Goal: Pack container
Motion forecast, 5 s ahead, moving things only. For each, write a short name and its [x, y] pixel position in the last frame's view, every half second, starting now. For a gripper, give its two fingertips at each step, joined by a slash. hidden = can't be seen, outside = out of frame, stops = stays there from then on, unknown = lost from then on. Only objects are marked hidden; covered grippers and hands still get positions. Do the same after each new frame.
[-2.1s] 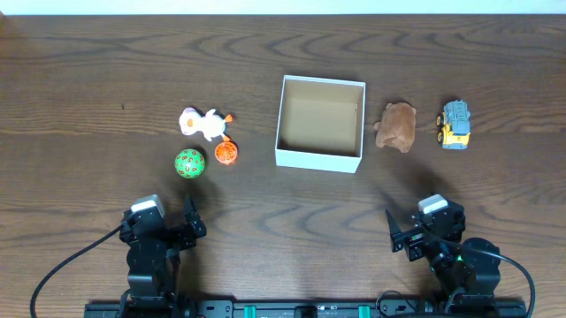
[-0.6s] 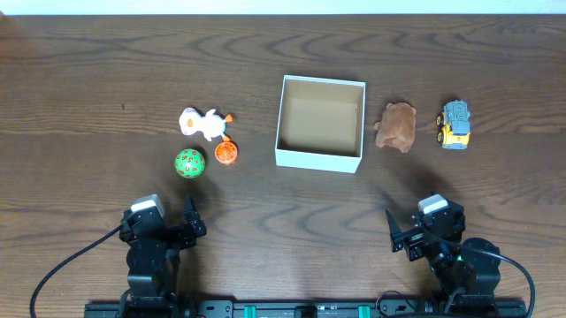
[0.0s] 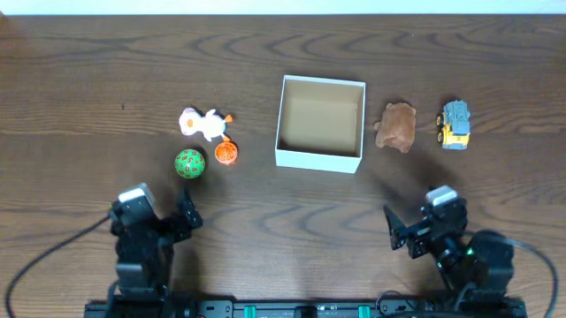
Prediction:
brown plush animal: [396, 126] [396, 126] [396, 126] [396, 118] [396, 110] [372, 102] [326, 104] [300, 123] stops
robot's left gripper: [139, 202]/[183, 187] [135, 157]/[184, 147] [135, 145]/[183, 136] stops
robot's right gripper: [386, 207]/[428, 189] [404, 150]/[452, 140] [397, 111]/[435, 110] [386, 122]/[412, 126] [400, 134]/[401, 134] [369, 73]/[370, 73] [310, 106]/[312, 107] [289, 114]/[311, 120] [301, 84]/[342, 87] [456, 88]/[503, 101] [446, 118]/[481, 125]

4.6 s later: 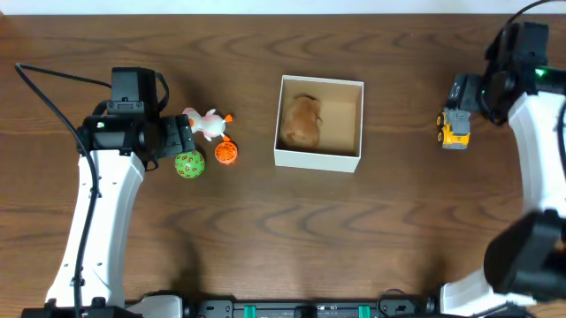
yellow and grey toy truck: [455, 125] [455, 125] [454, 128] [413, 97] hidden hidden hidden hidden [335, 102] stops
robot's left gripper: [134, 145]/[181, 137] [134, 145]/[181, 137] [134, 145]/[181, 137] [134, 145]/[181, 137] [134, 145]/[181, 137] [134, 145]/[181, 137] [134, 145]/[181, 137] [134, 145]/[181, 137] [136, 132]/[183, 123] [165, 124]/[202, 124] [172, 125]/[194, 124]
robot's right gripper: [454, 97]/[498, 107] [445, 121]/[476, 127] [446, 126]/[465, 130] [424, 91]/[445, 92] [334, 100]/[350, 84] [337, 114]/[344, 96] [337, 122]/[345, 86] [357, 68]/[401, 35] [443, 103]/[487, 123] [438, 118]/[477, 141] [433, 129]/[472, 152]

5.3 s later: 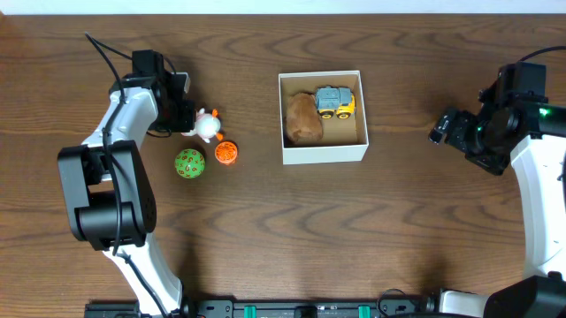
white and pink toy duck: [200, 123] [223, 112] [276, 113] [314, 130] [315, 134] [311, 138] stops
green patterned ball: [189, 163] [189, 163] hidden [189, 163] [189, 163] [189, 163] [189, 164] [189, 164] [186, 167] [217, 157] [317, 121]
robot's left gripper: [183, 123]/[191, 123] [187, 92]/[188, 92] [267, 103]/[268, 103] [302, 132]/[303, 132] [294, 137]/[305, 134] [292, 121]/[313, 114] [195, 141]/[228, 134] [175, 159]/[204, 154] [176, 171]/[195, 169] [198, 150]/[214, 148] [312, 111]/[327, 118]

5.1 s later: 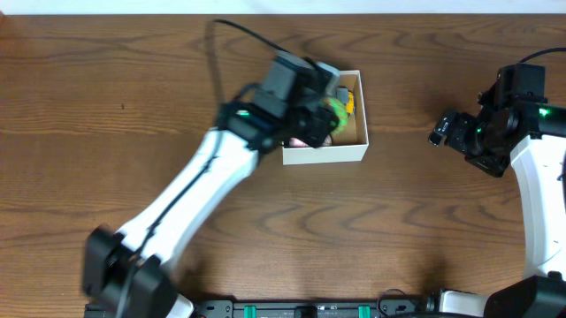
green patterned ball: [331, 117] [348, 130] stops
small round orange toy: hidden [226, 153] [226, 153] [226, 153] [226, 153] [226, 153] [226, 153] [225, 135] hidden hidden hidden
robot's left gripper: [322, 115]/[337, 123] [339, 131]/[352, 138] [332, 126]/[358, 142] [243, 106]/[281, 117] [204, 150]/[238, 148] [211, 159]/[242, 158] [216, 155]/[238, 156] [214, 150]/[234, 151] [296, 90]/[318, 98] [318, 115]/[336, 124] [290, 86]/[332, 106]
robot's right gripper: [432, 136]/[471, 159] [432, 136]/[471, 159] [431, 138]/[471, 161] [431, 139]/[471, 162] [431, 138]/[471, 161] [431, 139]/[471, 162] [431, 139]/[471, 162] [431, 140]/[471, 163] [431, 139]/[471, 162] [431, 139]/[471, 162] [424, 128]/[464, 145]

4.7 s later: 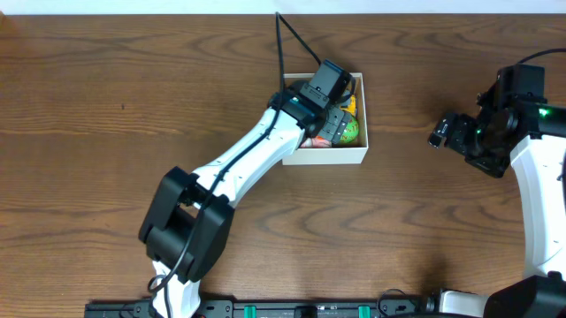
robot's left gripper: [306, 106]/[338, 122] [222, 82]/[275, 96] [76, 159]/[147, 149] [70, 167]/[141, 156] [70, 167]/[141, 156] [70, 167]/[141, 157] [70, 167]/[142, 157] [70, 167]/[142, 157] [70, 167]/[142, 157] [71, 176]/[142, 166] [71, 167]/[128, 144]
robot's right gripper: [431, 137]/[471, 160] [405, 123]/[447, 126] [398, 156]/[447, 133] [399, 159]/[449, 135] [426, 154]/[485, 137] [408, 205]/[459, 193] [399, 216]/[445, 206] [394, 219]/[438, 209] stops

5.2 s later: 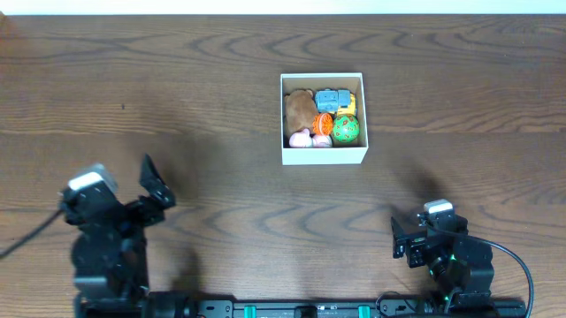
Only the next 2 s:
robot's left gripper: [96, 179]/[148, 159] [131, 199]/[175, 184] [136, 199]/[178, 184] stops

